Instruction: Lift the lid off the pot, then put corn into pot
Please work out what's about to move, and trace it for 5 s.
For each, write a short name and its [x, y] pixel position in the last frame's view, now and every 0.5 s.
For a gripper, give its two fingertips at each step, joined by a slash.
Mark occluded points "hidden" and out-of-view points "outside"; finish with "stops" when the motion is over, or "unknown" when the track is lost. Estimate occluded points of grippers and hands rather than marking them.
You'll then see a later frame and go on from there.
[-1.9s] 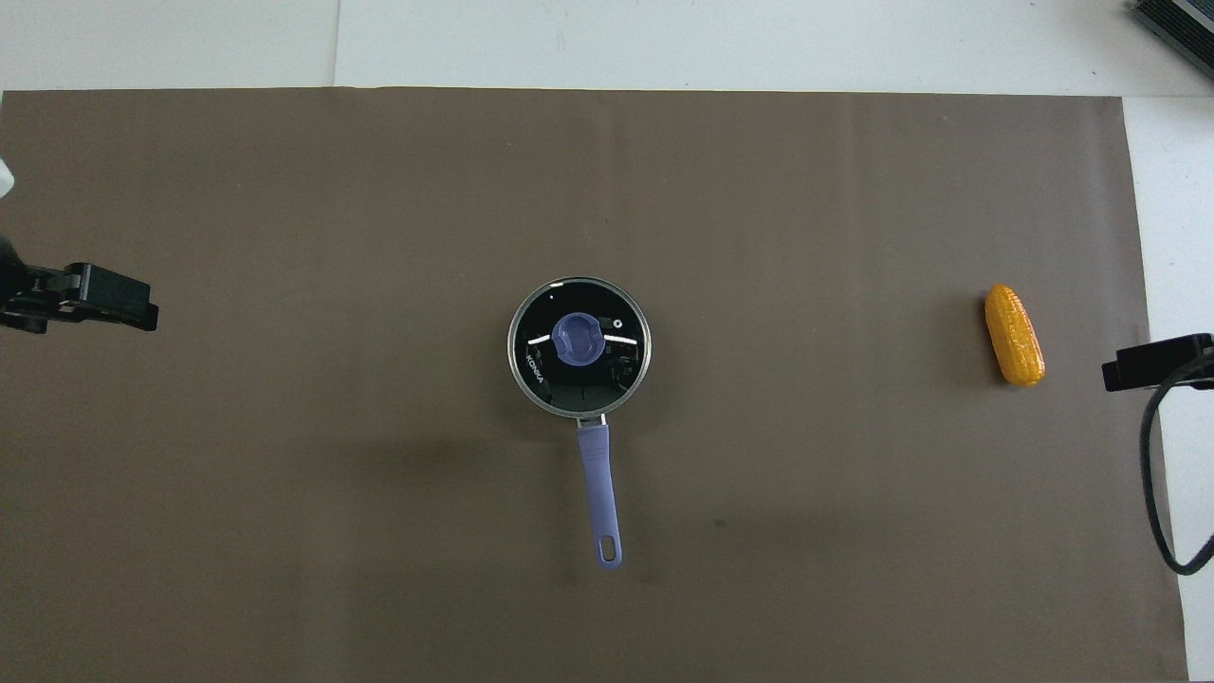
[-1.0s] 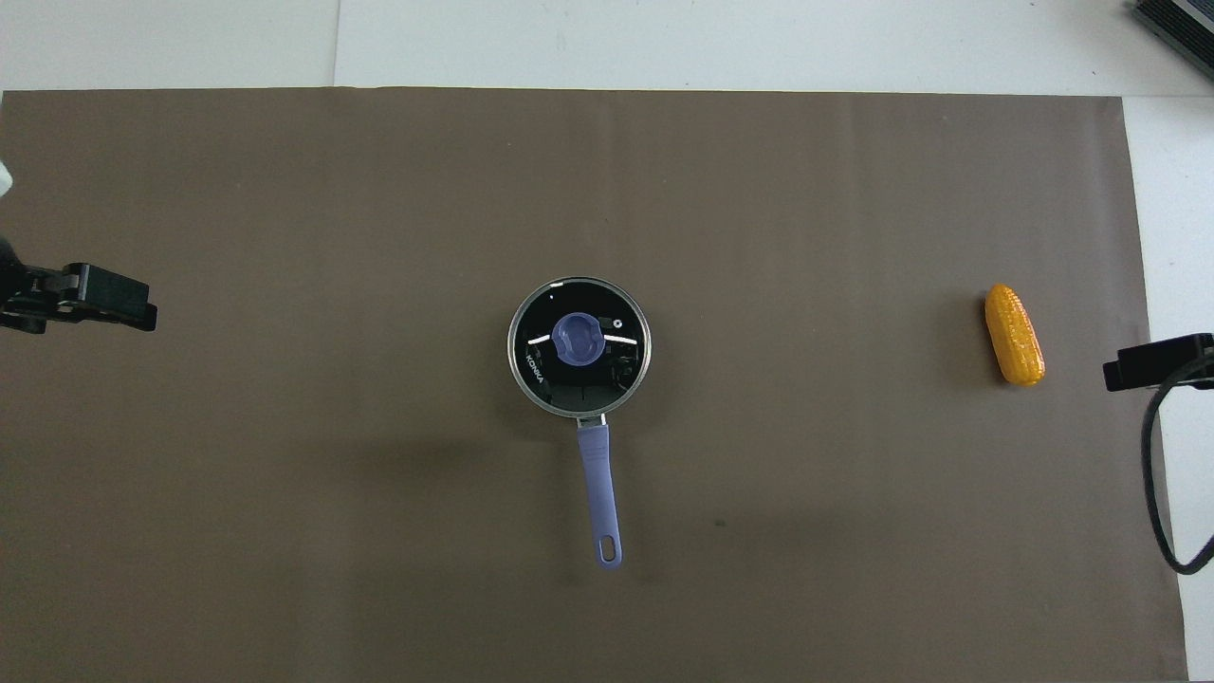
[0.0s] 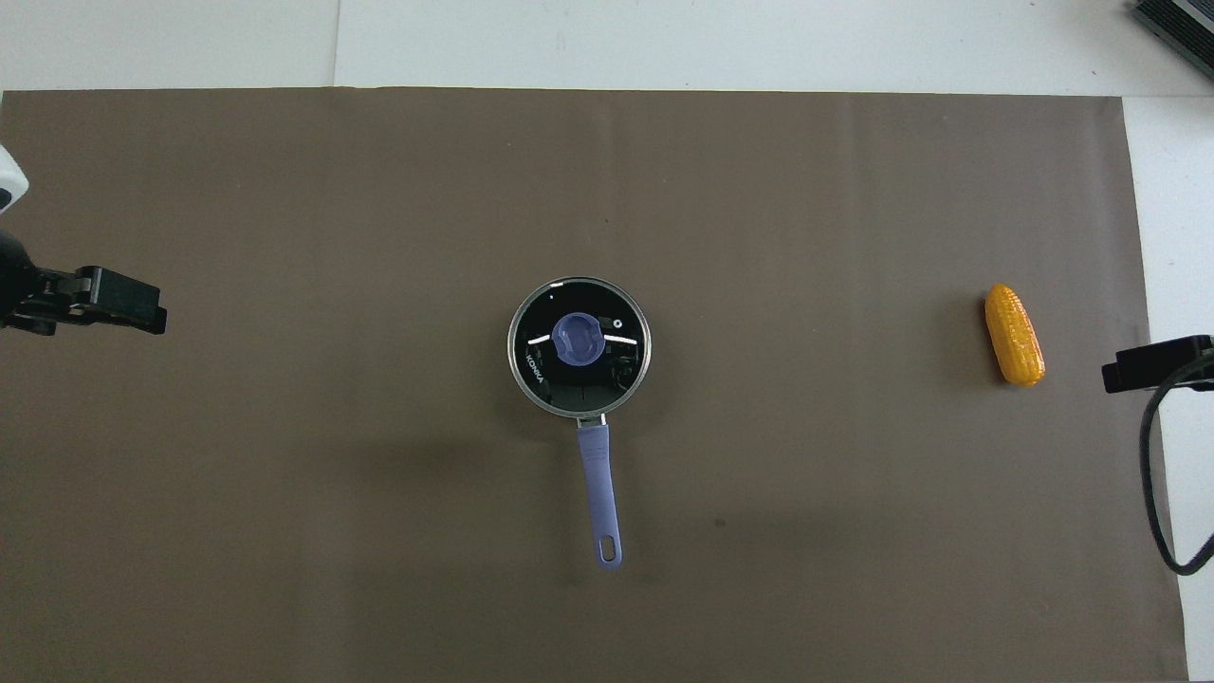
yellow corn cob: [1015, 336] [1015, 336] [1015, 336] [1015, 336] [1015, 336] [1015, 336] [1015, 336] [1015, 336] [1014, 335] [1009, 330] [1027, 311]
robot's left gripper: [154, 320]/[49, 322] [154, 320]/[49, 322] [139, 319]/[33, 323] [136, 321]/[28, 325] [192, 326]/[86, 321] [342, 317]/[240, 313] [460, 326]/[367, 330] [556, 336]/[473, 344] [594, 329]/[515, 338] [599, 320]/[522, 328] [604, 320]/[527, 328]
robot's right gripper: outside/[1115, 379] outside/[1116, 379] outside/[1116, 379] outside/[1116, 379] outside/[1113, 378] [1113, 326]/[1029, 342] [1091, 296]/[1018, 309] [1036, 307]/[973, 318] [1030, 318]/[970, 331] [1007, 321]/[982, 327] [1027, 295]/[1001, 302]

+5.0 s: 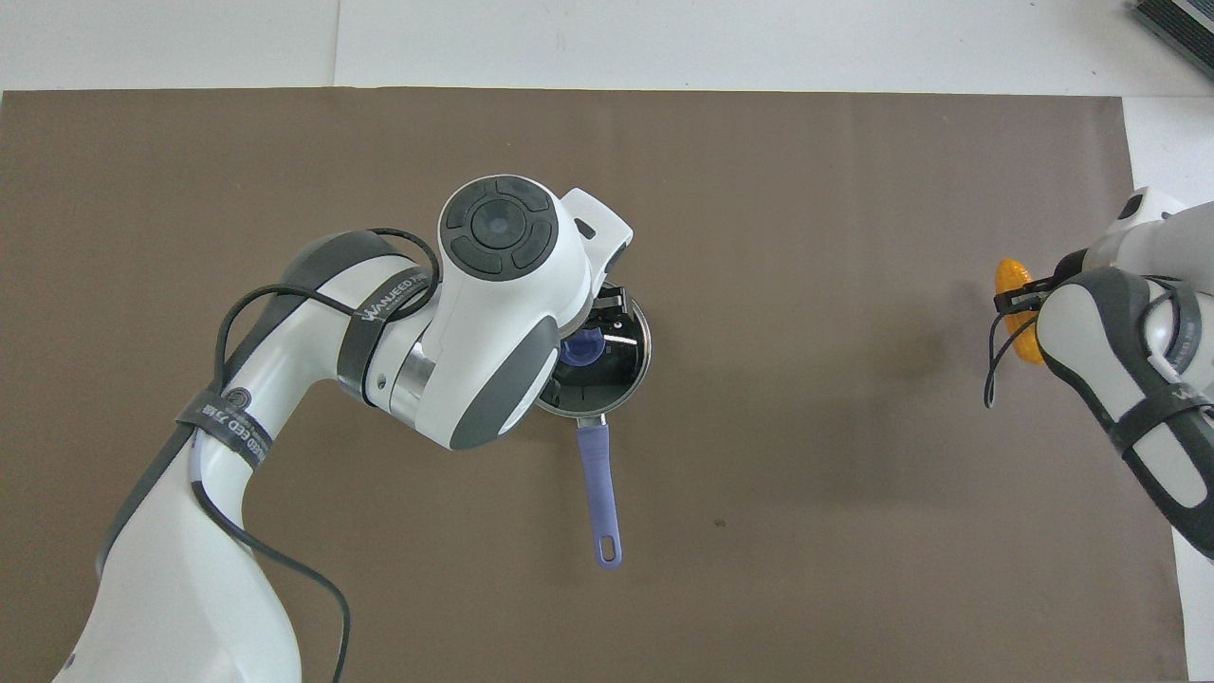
glass lid with blue knob: [579, 347] [579, 347] [579, 347] [578, 347] [577, 345] [580, 342] [544, 329] [458, 311] [345, 290] [228, 291] [179, 317]
yellow corn cob: [1024, 311] [1055, 311] [1123, 334] [1162, 334] [1154, 332] [1153, 332] [1145, 332] [1029, 339] [849, 351] [695, 368] [615, 360]
robot's left gripper: [602, 319]/[525, 327] [610, 329]/[535, 336] [608, 332]/[534, 339] [607, 331]/[536, 339] [604, 330]/[546, 338] [603, 330]/[553, 338] [590, 316]/[540, 326] [461, 280]/[407, 289] [360, 267]/[306, 269] [244, 278]/[192, 273] [180, 302]/[132, 298]
robot's right gripper: [1025, 296]/[999, 303] [1053, 295]/[1026, 303] [1124, 318]/[1092, 327] [1155, 313]/[1121, 322] [1151, 312]/[1117, 321] [1151, 312]/[1117, 321] [1150, 313]/[1116, 322] [1071, 307]/[1036, 315] [859, 330]/[823, 333] [693, 359]/[659, 359] [638, 343]/[606, 343]

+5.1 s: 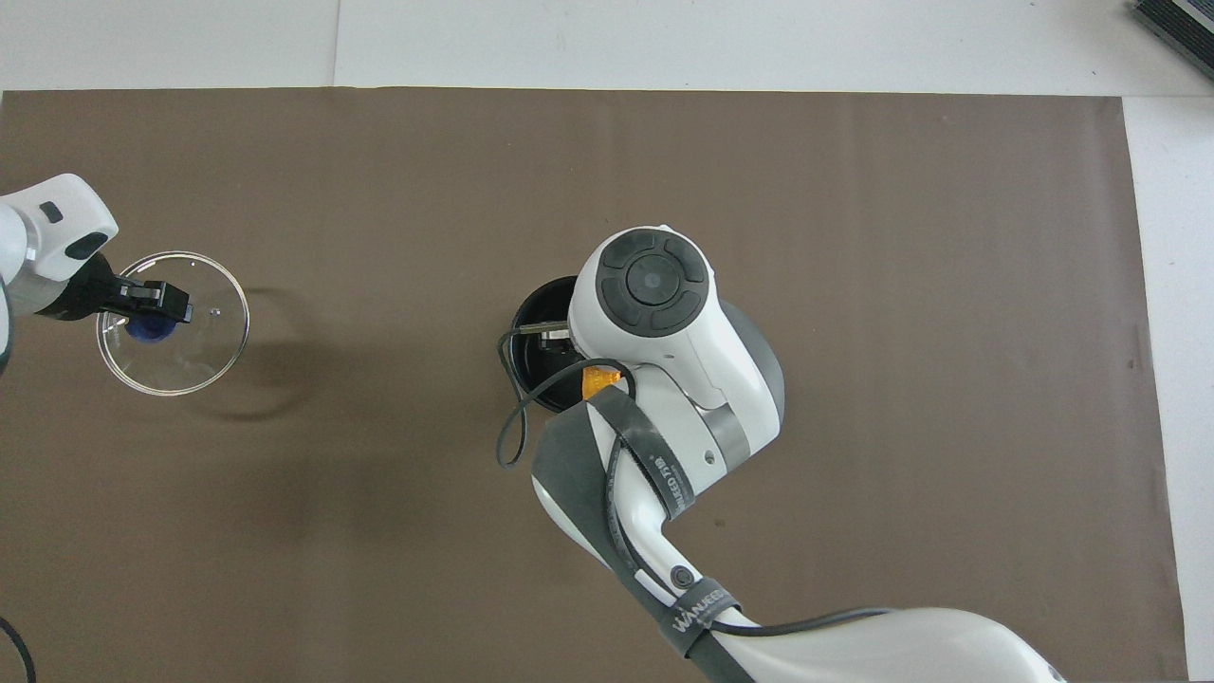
glass lid with blue knob: [173, 323] [203, 366] [210, 372] stops
yellow corn cob: [601, 357] [569, 353] stops
robot's left gripper: [181, 309]/[134, 306] [210, 352]/[168, 354] [213, 359]/[172, 362] [208, 341]/[142, 347] [197, 304]/[125, 305] [219, 281]/[135, 290] [187, 275]/[92, 286] [147, 293]/[43, 305] [132, 314]/[24, 326] [139, 318]/[32, 329] [162, 322]/[55, 329]
robot's right gripper: [617, 343]/[586, 343] [583, 339]/[554, 339] [583, 332]/[554, 332] [584, 342]/[557, 343] [593, 346]/[553, 347] [611, 330]/[541, 330] [724, 304]/[638, 295] [951, 310]/[848, 304] [1136, 351]/[1022, 344] outside/[1103, 340] outside/[1114, 354]

